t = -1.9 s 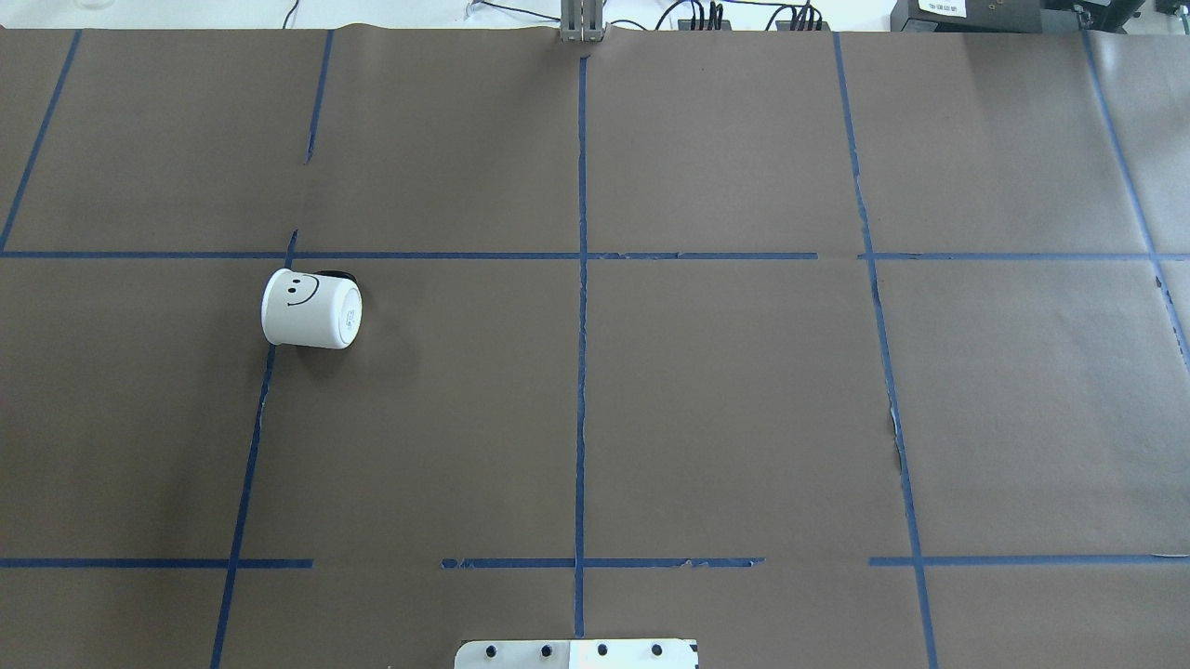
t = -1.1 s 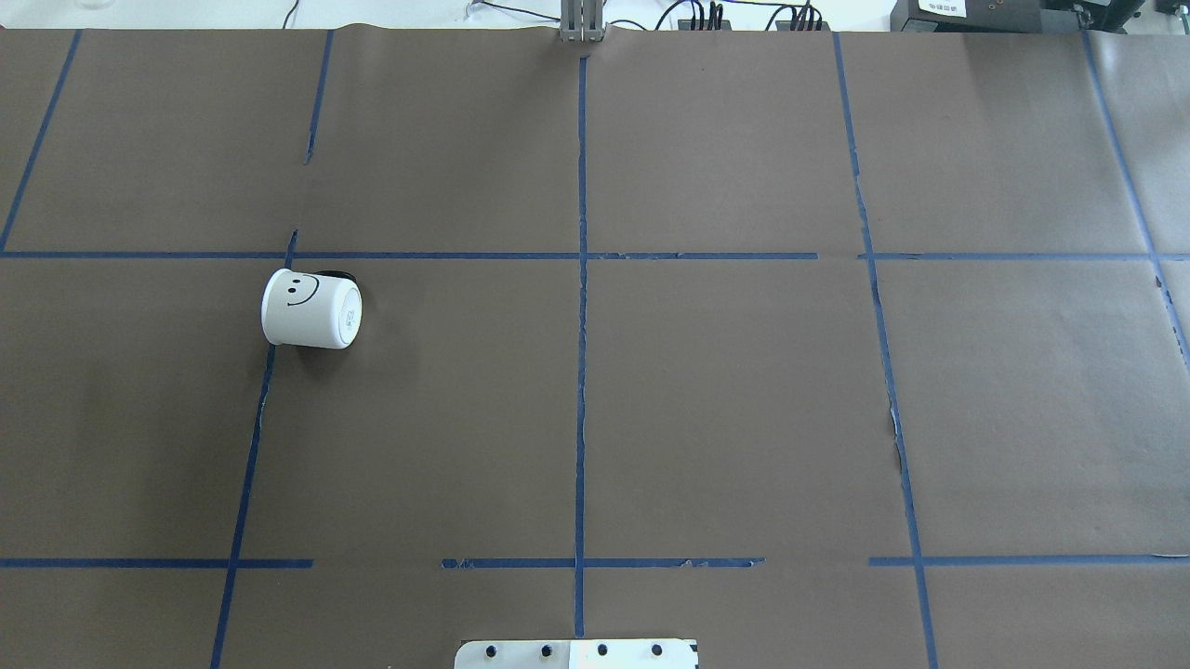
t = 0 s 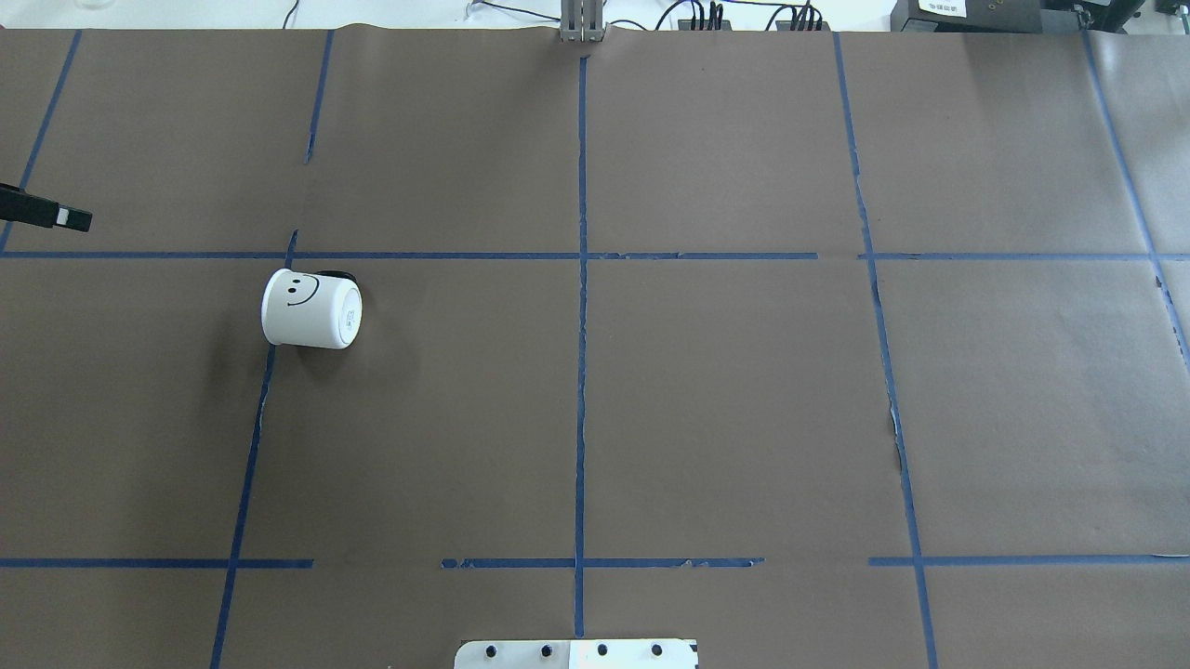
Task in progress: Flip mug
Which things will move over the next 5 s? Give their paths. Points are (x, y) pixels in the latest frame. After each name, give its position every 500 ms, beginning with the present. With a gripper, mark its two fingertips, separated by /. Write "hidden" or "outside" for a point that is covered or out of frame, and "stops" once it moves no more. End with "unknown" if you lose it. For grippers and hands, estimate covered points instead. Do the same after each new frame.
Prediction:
white smiley mug: (310, 308) (310, 308) (310, 308) (310, 308) (310, 308) (310, 308) (310, 308) (317, 313) (323, 311) (331, 307) (345, 301)
robot's left gripper: (40, 208)/(86, 223) (134, 252)/(173, 248) (184, 273)/(219, 254) (220, 283)/(247, 255) (262, 287)/(284, 256) (278, 293)/(301, 262) (292, 303)/(313, 276) (313, 303)/(325, 288) (322, 299)/(332, 287) (334, 295)/(340, 287) (353, 285)/(354, 283)

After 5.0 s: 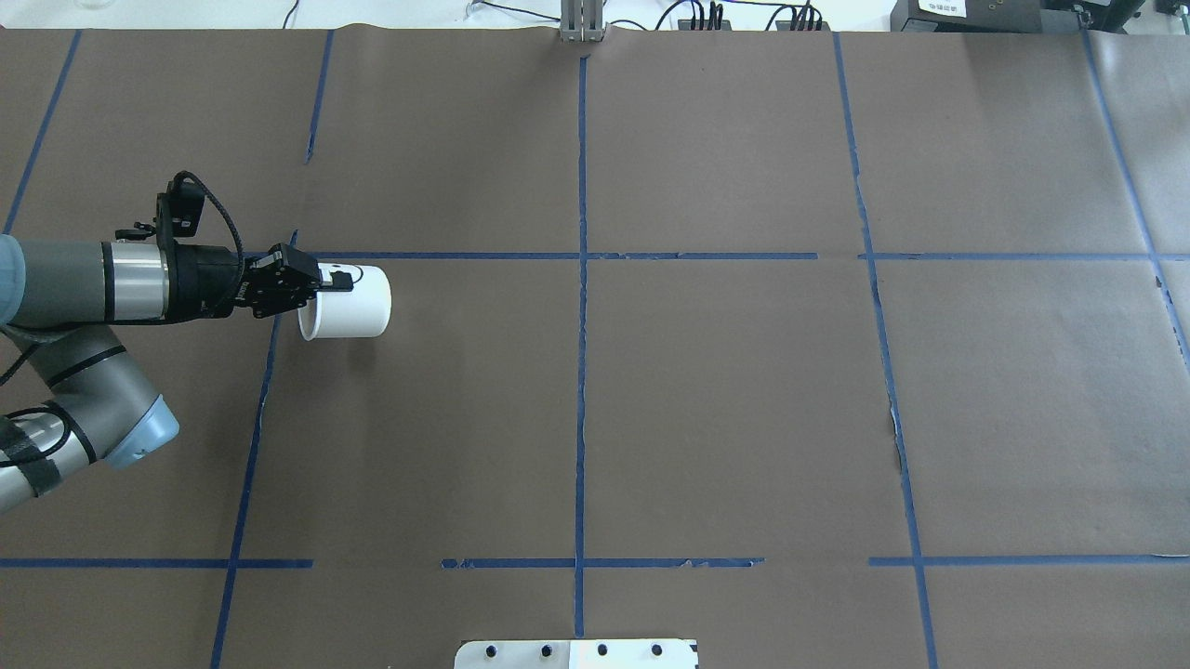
white smiley mug: (344, 301) (375, 292) (424, 272) (480, 260) (528, 261) (564, 281) (575, 287) (579, 293) (583, 313) (585, 329) (586, 342)
robot's left gripper: (352, 285)/(353, 283) (377, 276)/(379, 274) (436, 252)/(438, 249) (498, 228)/(501, 226) (565, 244)/(569, 243) (598, 279)/(603, 280) (601, 289)/(605, 290) (595, 297)/(599, 298) (598, 315)/(602, 317) (609, 350)/(613, 352) (597, 353)/(640, 375)

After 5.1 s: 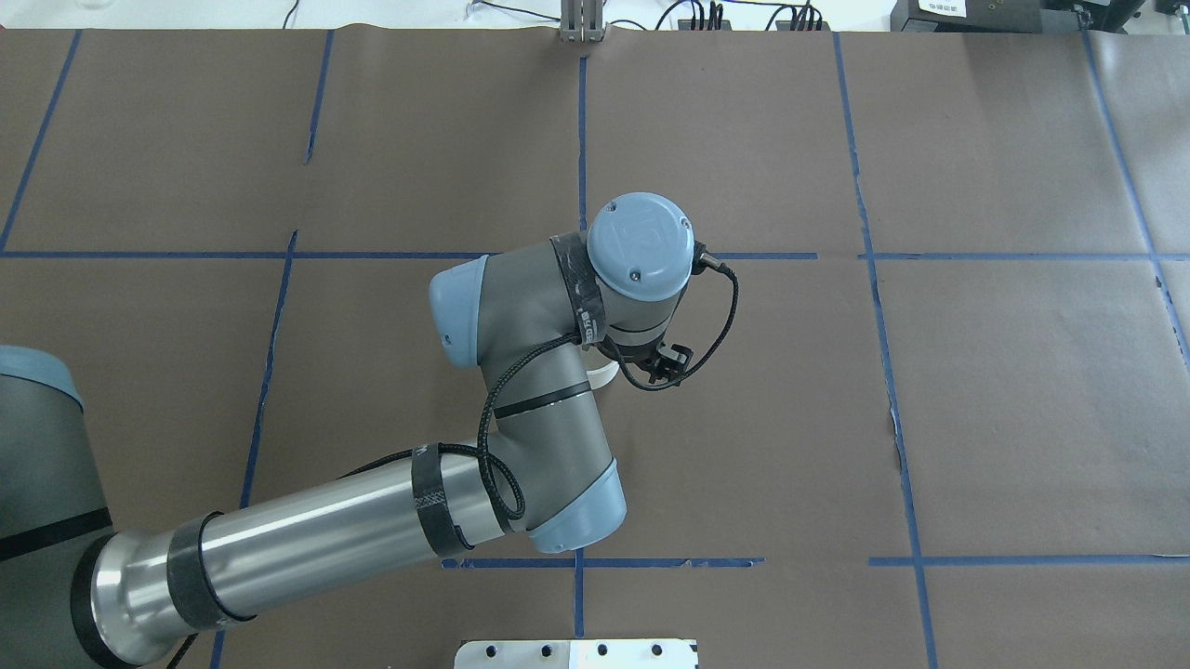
robot's left gripper: (593, 345)/(647, 373) (566, 293)/(636, 323) (482, 242)/(554, 268) (342, 187)/(413, 206) (99, 152)/(170, 175) outside outside outside outside outside outside

